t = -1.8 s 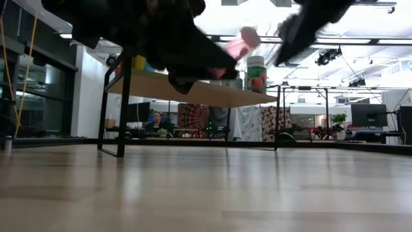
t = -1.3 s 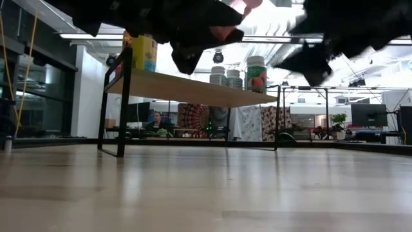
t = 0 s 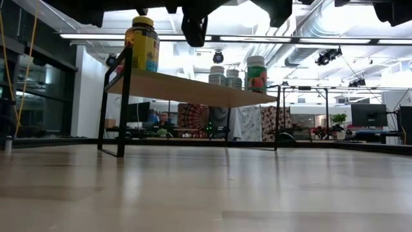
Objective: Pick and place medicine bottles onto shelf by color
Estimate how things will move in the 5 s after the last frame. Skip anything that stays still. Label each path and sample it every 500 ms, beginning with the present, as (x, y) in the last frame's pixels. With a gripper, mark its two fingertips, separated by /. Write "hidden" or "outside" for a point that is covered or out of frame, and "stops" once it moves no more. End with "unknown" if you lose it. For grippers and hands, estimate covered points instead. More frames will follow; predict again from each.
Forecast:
pink bottle: hidden hidden hidden hidden hidden hidden (239, 36) (238, 75) (238, 77) stops
robot's right gripper: outside outside outside outside outside outside (227, 34)/(230, 37) (233, 78)/(238, 80) (233, 81)/(238, 82) (232, 81)/(239, 82) (231, 77)/(243, 79)

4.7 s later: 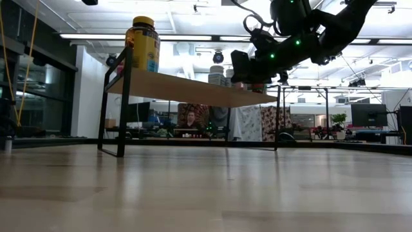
robot's right gripper: (231, 80)/(241, 82) (233, 72)/(245, 74) (244, 16)/(245, 31) outside/(255, 3) outside/(255, 3) outside/(259, 1) outside/(393, 29) outside outside outside outside

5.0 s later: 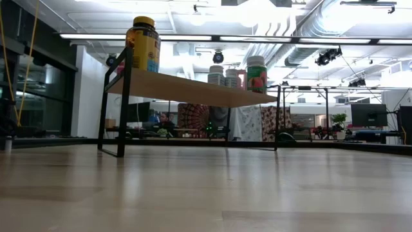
clear bottle with white cap: hidden hidden hidden hidden hidden hidden hidden hidden hidden (238, 28) (230, 48)
robot's right gripper: outside outside outside outside outside outside outside outside outside (243, 17)/(247, 23) (232, 41)/(238, 45)

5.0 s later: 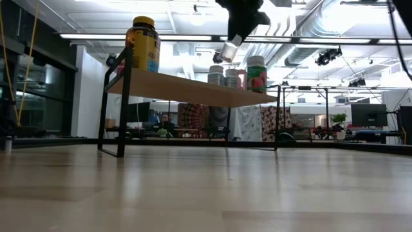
clear bottle with white cap: (230, 48) (230, 63) (230, 74) stops
robot's right gripper: (232, 41)/(238, 45) (228, 62)/(233, 64) (229, 66)/(236, 68) (230, 67)/(235, 69) (229, 66)/(236, 69) (229, 67)/(237, 69) (228, 49)/(235, 56) (237, 10)/(238, 20) outside outside (325, 35)/(324, 50)

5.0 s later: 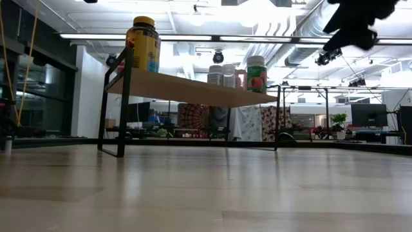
robot's right gripper: (325, 35)/(324, 50) (313, 15)/(309, 37) outside/(288, 7) (404, 34)/(399, 53) outside outside outside outside outside outside outside

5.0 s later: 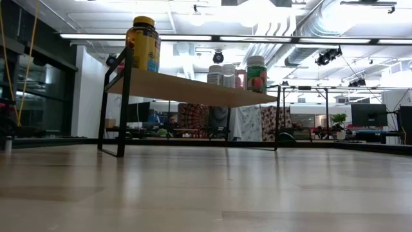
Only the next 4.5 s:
amber pill bottle: hidden hidden hidden hidden hidden hidden (227, 10) (212, 10) hidden hidden
robot's right gripper: outside outside outside outside outside outside (274, 21)/(272, 30) (209, 11)/(215, 19) outside outside

